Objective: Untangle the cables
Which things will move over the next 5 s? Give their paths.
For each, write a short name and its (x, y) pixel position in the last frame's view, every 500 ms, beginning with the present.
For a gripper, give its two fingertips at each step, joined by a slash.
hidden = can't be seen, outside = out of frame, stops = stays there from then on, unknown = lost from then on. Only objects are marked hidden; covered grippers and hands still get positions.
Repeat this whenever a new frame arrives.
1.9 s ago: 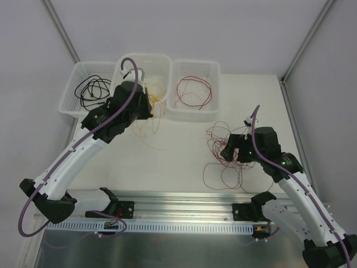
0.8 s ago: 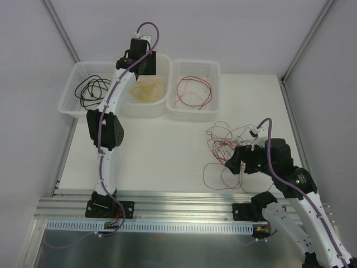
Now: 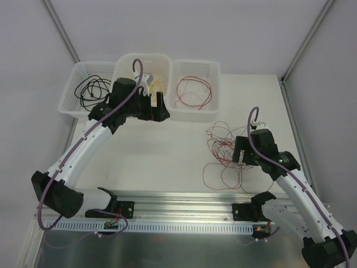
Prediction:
thin red cable: (224, 154) (216, 154) (197, 156) (186, 155) (187, 155) (182, 148) (167, 139) (150, 148) stops
thin black cable: (247, 155) (240, 154) (225, 159) (216, 162) (216, 162) (226, 155) (263, 143) (245, 147) (233, 149) stops
robot's left gripper: (151, 112)/(169, 114) (141, 161)/(157, 161) (140, 165)/(156, 161) (149, 162)/(166, 158) (173, 160)/(188, 158) (160, 147)/(161, 147) (108, 132)/(109, 132) (89, 133)/(97, 131) (142, 148)/(161, 153) (187, 160)/(197, 171) (192, 157)/(198, 169)
robot's right gripper: (234, 156)/(254, 158) (228, 157)/(229, 157) (173, 158)/(178, 156) (199, 150)/(216, 145) (201, 155)/(216, 153) (227, 153)/(227, 153) (273, 132)/(273, 132) (269, 127)/(271, 127) (242, 146)/(253, 150) (226, 157)/(242, 159) (227, 159)/(244, 161)

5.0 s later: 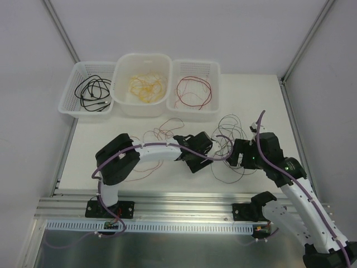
thin black cable: (233, 149) (232, 149) (231, 149) (228, 146) (228, 145) (227, 147) (231, 147) (240, 143) (253, 143) (245, 154) (236, 157)
robot's left gripper: (192, 158)/(198, 169) (195, 164)/(196, 164) (189, 167)/(189, 167) (180, 162)/(180, 162) (147, 150)/(147, 150) (148, 151)/(149, 151) (149, 152)/(149, 152) (147, 152)/(147, 152) (138, 154)/(138, 154) (124, 162)/(131, 160) (115, 161)/(134, 151)
robot's right gripper: (227, 159)/(244, 161) (227, 160)/(244, 162) (210, 169)/(225, 168) (213, 170)/(213, 170) (268, 143)/(269, 143) (229, 153)/(243, 151) (206, 159)/(218, 153) (218, 148)/(218, 148) (256, 129)/(256, 129) (230, 149)/(231, 149) (205, 154)/(223, 151)

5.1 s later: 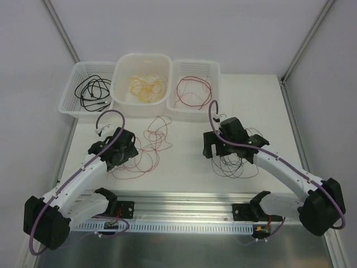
thin red cable: (144, 149) (144, 149) (148, 147) (156, 146) (162, 146) (168, 134) (184, 97) (204, 61) (207, 78) (202, 96) (202, 98)
robot's left gripper: (113, 163)/(131, 153) (121, 162)/(137, 151) (137, 158)/(152, 148) (159, 149)/(164, 147) (161, 155)/(162, 155) (166, 131)/(167, 131) (180, 85)/(180, 85) (194, 42)/(195, 43) (203, 56)/(204, 57) (190, 83)/(206, 87) (206, 100)/(222, 115)
robot's right gripper: (204, 153)/(221, 149) (201, 157)/(218, 151) (190, 158)/(205, 152) (188, 160)/(203, 154) (190, 159)/(206, 153) (211, 154)/(229, 148) (229, 158)/(248, 154) (234, 161)/(254, 157) (234, 163)/(254, 159) (232, 164)/(252, 160) (237, 162)/(257, 159)

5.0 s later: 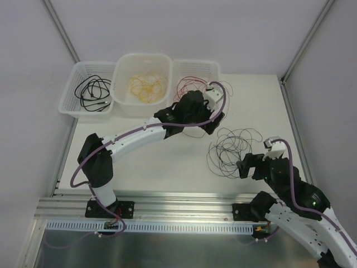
thin red cable: (202, 98) (202, 98) (202, 98) (202, 98) (202, 98) (201, 96) (199, 90) (198, 92) (197, 93) (197, 93) (199, 90)
robot's left gripper: (204, 109)/(219, 123) (152, 120)/(172, 126) (107, 137)/(129, 137) (101, 136)/(124, 135) stops
robot's right gripper: (238, 162)/(258, 159) (232, 132)/(253, 134) (229, 111)/(238, 114) (225, 107)/(231, 110) (225, 112)/(225, 112) (230, 99)/(230, 99) (215, 50)/(215, 50) (202, 85)/(206, 87) (202, 75)/(214, 78) (184, 109)/(198, 111) (178, 115)/(188, 117)

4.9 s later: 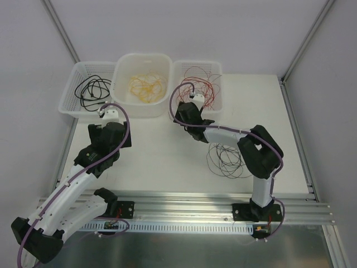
thin black cable: (232, 153) (232, 153) (232, 153) (232, 153) (232, 153) (232, 153) (232, 153) (232, 153) (223, 153) (204, 152) (183, 150)
robot's left gripper: (100, 137)/(123, 135) (101, 137)/(123, 135) (100, 137)/(123, 135) (100, 137)/(123, 135) (100, 137)/(123, 135) (103, 137)/(126, 136) (117, 140)/(138, 140) (141, 150)/(160, 151) (139, 158)/(158, 157) (139, 158)/(158, 156) (145, 152)/(162, 148)
robot's right gripper: (177, 114)/(188, 117) (180, 113)/(183, 114) (182, 113)/(182, 113) (199, 82)/(199, 82) (201, 99)/(203, 100) (206, 90)/(225, 93) (239, 142)/(259, 148) (241, 159)/(259, 168) (229, 161)/(247, 166) (221, 161)/(221, 161) (196, 147)/(196, 147)

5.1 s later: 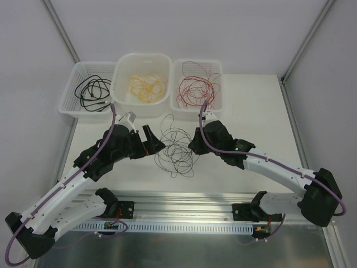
thin black cable: (176, 150) (169, 151) (166, 152) (166, 153) (165, 150) (156, 133) (123, 92) (95, 72) (91, 78) (95, 94) (95, 94)
robot's left gripper: (148, 149)/(165, 145) (156, 150)/(172, 146) (153, 154)/(168, 147) (160, 153)/(168, 147) (163, 145)/(163, 144) (151, 115)/(152, 115) (116, 73)/(117, 73) (71, 41)/(71, 40) (72, 45)/(73, 44) (79, 88)/(81, 87) (73, 92)/(89, 83)
robot's right gripper: (189, 145)/(189, 145) (177, 143)/(177, 143) (173, 144)/(173, 144) (170, 144)/(170, 144) (176, 148)/(179, 147) (192, 151)/(209, 143) (212, 154)/(231, 145) (212, 159)/(230, 148) (212, 160)/(231, 149) stops

